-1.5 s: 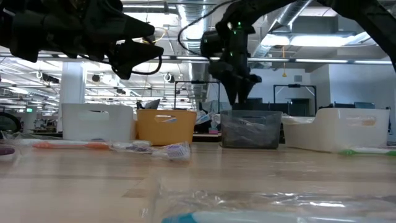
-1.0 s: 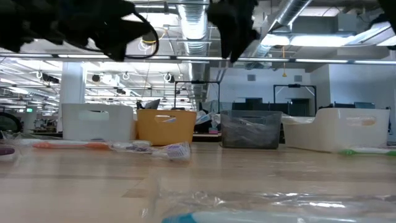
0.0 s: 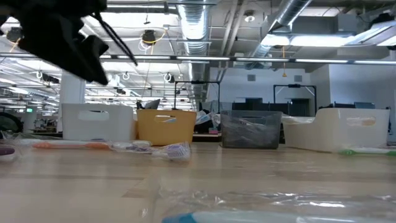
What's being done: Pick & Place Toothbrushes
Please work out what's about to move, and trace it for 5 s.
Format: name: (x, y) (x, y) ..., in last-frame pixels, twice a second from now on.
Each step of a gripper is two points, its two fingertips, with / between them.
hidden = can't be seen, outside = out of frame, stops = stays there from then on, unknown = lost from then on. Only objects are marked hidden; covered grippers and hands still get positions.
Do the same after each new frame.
orange and white wrapped toothbrush: (90, 145) (90, 145) (90, 145) (89, 144) (88, 144) (85, 143) (95, 117) (113, 75) (131, 13) (120, 4) (120, 2)
purple and white wrapped toothbrush: (150, 150) (150, 150) (150, 150) (150, 150) (150, 150) (161, 152) stops
robot's left gripper: (108, 82)/(96, 80) (75, 122)/(64, 124) (69, 135)/(63, 137) (59, 147)/(52, 150) (52, 150)/(48, 152) (48, 149)/(47, 149) (54, 127)/(53, 127) (74, 100)/(73, 99) (122, 6)/(121, 5) outside outside
robot's right gripper: outside outside (274, 0)/(277, 1) (274, 14)/(277, 13) (273, 14)/(277, 13) (273, 14)/(277, 13) (273, 14)/(277, 13) (275, 15)/(277, 14) outside/(269, 0) outside outside

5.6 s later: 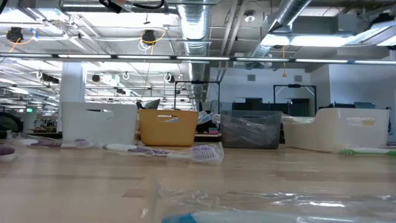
orange and white wrapped toothbrush: (122, 2) (121, 3) (248, 48) (294, 50) (303, 66) (313, 83) (311, 101) (303, 120) stops
robot's left gripper: outside outside (144, 4)/outside (146, 11)/outside (146, 12)/outside (146, 12)/outside (146, 12)/outside (146, 13)/outside (143, 25)/(127, 16) (150, 94)/(135, 99) (148, 136)/(130, 143)
robot's right gripper: outside outside (249, 11)/(249, 11) (289, 28)/(289, 28) (287, 35)/(287, 36) (301, 68)/(302, 68) (309, 92)/(310, 92) (309, 101)/(312, 102) (300, 71)/(302, 73) (281, 24)/(280, 29) (284, 31)/(279, 37)

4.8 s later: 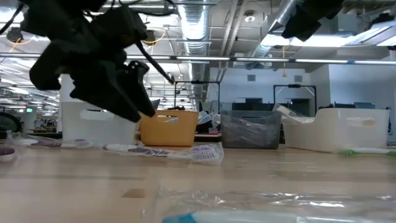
purple and white wrapped toothbrush: (162, 152) (161, 152) (163, 136) (145, 68) (116, 4) (131, 4) (147, 5) (161, 5) (181, 11) (203, 24) (220, 45)
robot's left gripper: (153, 114)/(139, 118) (146, 155)/(127, 162) (140, 157)/(138, 158) (151, 63)/(150, 62) outside outside outside outside outside outside (169, 41)/(161, 31)
robot's right gripper: (287, 32)/(283, 37) (276, 9)/(268, 16) (251, 17)/(243, 23) outside outside outside outside outside outside outside (235, 10)/(235, 10)

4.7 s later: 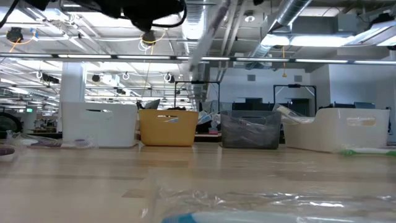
purple and white wrapped toothbrush: (212, 30) (226, 55) (239, 80) (250, 103) (250, 119) (250, 123) stops
robot's left gripper: (182, 6)/outside (161, 56)/(154, 47) (152, 65)/(142, 56) (145, 73)/(134, 64) (143, 72)/(130, 63) (137, 57)/(124, 46) outside outside (84, 0)/outside (20, 92)/outside (10, 126)/outside
robot's right gripper: outside (239, 18)/(239, 18) (236, 67)/(237, 68) (239, 99)/(239, 99) (236, 100)/(239, 101) (237, 86)/(243, 88) (227, 38)/(231, 43) (250, 30)/(253, 33) (256, 43)/(259, 44) (254, 44)/(257, 45) (252, 48)/(255, 48)

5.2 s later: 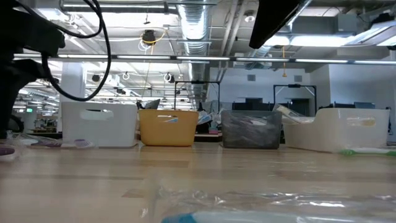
purple and white wrapped toothbrush: (5, 152) (6, 152) (7, 151) (8, 149) (33, 87) (82, 29) (115, 12) (128, 8) (138, 8) (147, 7) (160, 11)
robot's left gripper: (2, 133)/outside outside outside outside (41, 93)/(40, 93) outside outside outside outside outside outside
robot's right gripper: (252, 47)/(255, 47) (250, 46)/(253, 47) (249, 44)/(252, 45) (249, 45)/(252, 45) (243, 43)/(246, 44) (221, 20)/(223, 24) outside outside outside outside outside

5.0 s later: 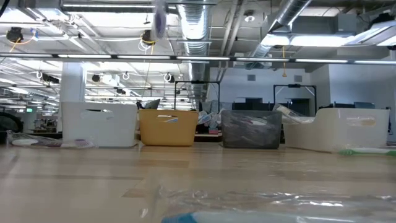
purple and white wrapped toothbrush: (160, 11) (228, 41) (249, 59) (247, 82) (244, 103) (249, 123) stops
robot's left gripper: outside outside (153, 14)/(145, 7) (150, 23)/(141, 17) (144, 34)/(136, 29) (143, 38)/(134, 33) (142, 39)/(133, 34) (97, 65)/(84, 62) (45, 101)/(31, 103) (33, 124)/(23, 127) (43, 126)/(35, 129)
robot's right gripper: outside (212, 26)/(212, 27) (238, 59)/(238, 59) (232, 80)/(233, 80) (235, 101)/(236, 102) (236, 127)/(237, 127) (236, 115)/(240, 115) (247, 91)/(250, 93) (253, 42)/(248, 52) outside/(262, 6) outside/(256, 11)

